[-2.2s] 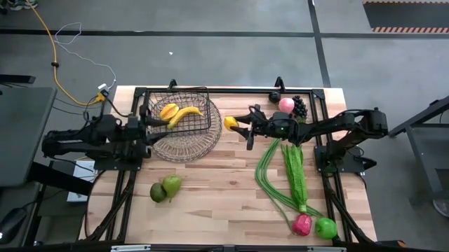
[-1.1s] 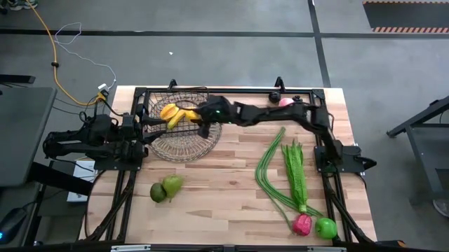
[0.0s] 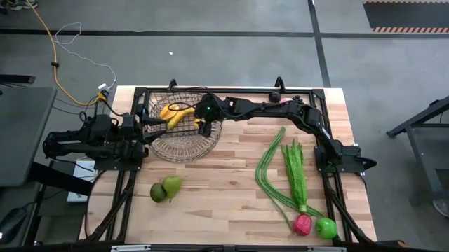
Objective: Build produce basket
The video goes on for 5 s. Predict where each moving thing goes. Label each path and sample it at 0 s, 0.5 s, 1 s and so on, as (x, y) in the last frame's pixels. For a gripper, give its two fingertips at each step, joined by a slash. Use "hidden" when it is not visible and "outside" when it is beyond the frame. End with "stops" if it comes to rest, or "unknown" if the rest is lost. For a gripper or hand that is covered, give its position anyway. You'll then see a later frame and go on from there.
robot's right gripper: (196, 123)/(199, 113) (204, 128)/(207, 116) (227, 134)/(229, 121) (233, 122)/(238, 111) (233, 123)/(238, 112) (233, 123)/(238, 112) (233, 123)/(238, 112) (233, 123)/(238, 112) (240, 119)/(249, 111) (257, 115)/(268, 110) (272, 104)/(284, 103)

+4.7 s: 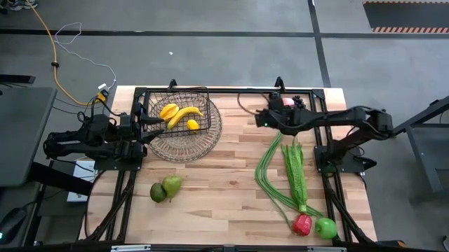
pink peach: (286, 106) hidden (286, 106) hidden hidden hidden hidden (283, 99) (281, 98) (276, 97) (275, 97)
robot's right gripper: (265, 110)/(277, 107) (278, 100)/(289, 99) (281, 101)/(293, 102) (282, 101)/(293, 102) (282, 103)/(291, 102) (283, 100)/(292, 100) (281, 96)/(291, 95) (279, 97)/(288, 95) (277, 96)/(286, 94) (270, 96)/(279, 93) (269, 96)/(278, 94)

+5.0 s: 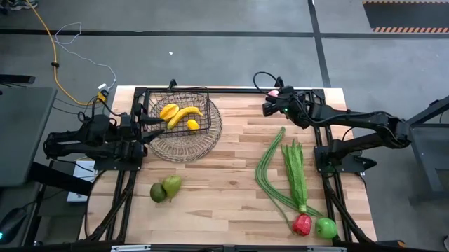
pink peach: (275, 97) (262, 104) (233, 114) (208, 115) (203, 115) (198, 115) stops
robot's right gripper: (269, 96)/(278, 94) (256, 103)/(263, 99) (234, 116)/(237, 109) (211, 117)/(213, 108) (193, 117)/(196, 109) (193, 116)/(196, 108) (195, 118)/(198, 108) (194, 117)/(198, 104) (222, 123)/(227, 110) (236, 119)/(243, 108) (236, 119)/(243, 108)

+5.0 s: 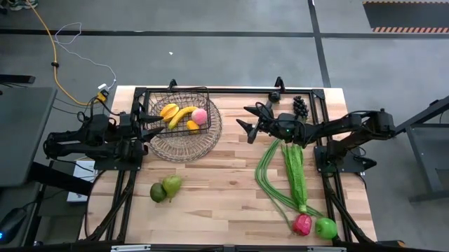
dark purple mangosteen: (274, 97) (274, 97) (274, 97) hidden hidden hidden hidden hidden (234, 108) (206, 113) (196, 117)
robot's right gripper: (236, 119)/(243, 108) (236, 119)/(243, 108) (237, 120)/(244, 110) (260, 108)/(272, 103) (269, 96)/(281, 95) (269, 96)/(280, 96) (269, 97)/(280, 97) (267, 98)/(275, 96) (235, 111)/(240, 106) (204, 116)/(207, 109) (194, 121)/(197, 113)

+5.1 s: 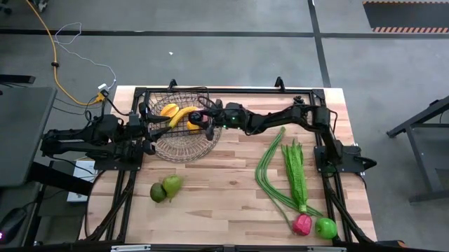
dark purple mangosteen: (195, 118) (197, 122) (202, 125) stops
robot's left gripper: (171, 119)/(172, 127) (171, 119)/(172, 127) (171, 119)/(172, 128) (171, 119)/(172, 127) (171, 118)/(172, 127) (171, 119)/(172, 127) (175, 120)/(176, 129) (181, 121)/(182, 134) (182, 120)/(184, 136) (185, 140)/(183, 156) (163, 175)/(162, 190)
robot's right gripper: (194, 122)/(197, 114) (195, 122)/(199, 110) (210, 126)/(215, 112) (232, 130)/(236, 116) stops

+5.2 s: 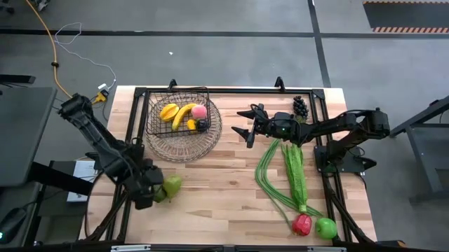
robot's left gripper: (155, 182)/(155, 198) (156, 186)/(156, 202) (157, 186)/(158, 202) (158, 188)/(158, 199) (157, 188)/(157, 198) (157, 184)/(156, 192) (159, 181)/(159, 185) (152, 183)/(154, 195) (155, 180)/(156, 198) (158, 179)/(158, 197) (161, 179)/(160, 196)

